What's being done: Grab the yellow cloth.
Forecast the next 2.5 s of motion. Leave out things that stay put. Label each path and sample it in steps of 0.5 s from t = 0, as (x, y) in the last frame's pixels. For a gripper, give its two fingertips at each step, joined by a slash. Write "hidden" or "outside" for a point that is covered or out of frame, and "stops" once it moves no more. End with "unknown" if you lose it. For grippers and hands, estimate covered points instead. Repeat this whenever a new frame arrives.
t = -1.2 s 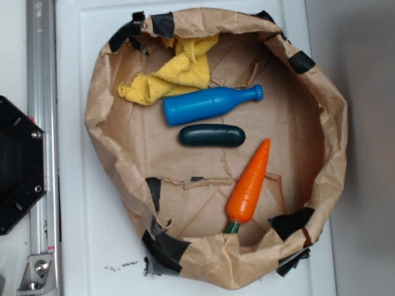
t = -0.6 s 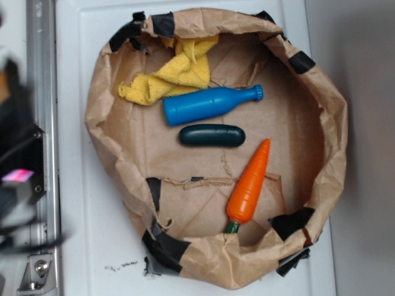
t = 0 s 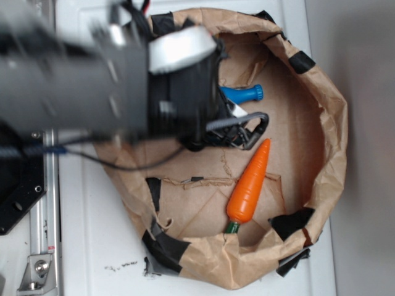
yellow cloth: hidden (175, 72) (180, 69) (187, 75) (194, 82) (201, 88)
blue plastic bottle: (207, 104) (207, 104) (207, 104) (207, 108) (208, 112) (208, 116)
dark green toy cucumber: (212, 135) (212, 135) (212, 135) (212, 138) (213, 140) (213, 143)
robot gripper: (185, 65)/(182, 114) (203, 44)/(203, 88) (204, 34)/(207, 74) (207, 43)/(207, 73) (209, 51)/(207, 72) (212, 60)/(207, 71)

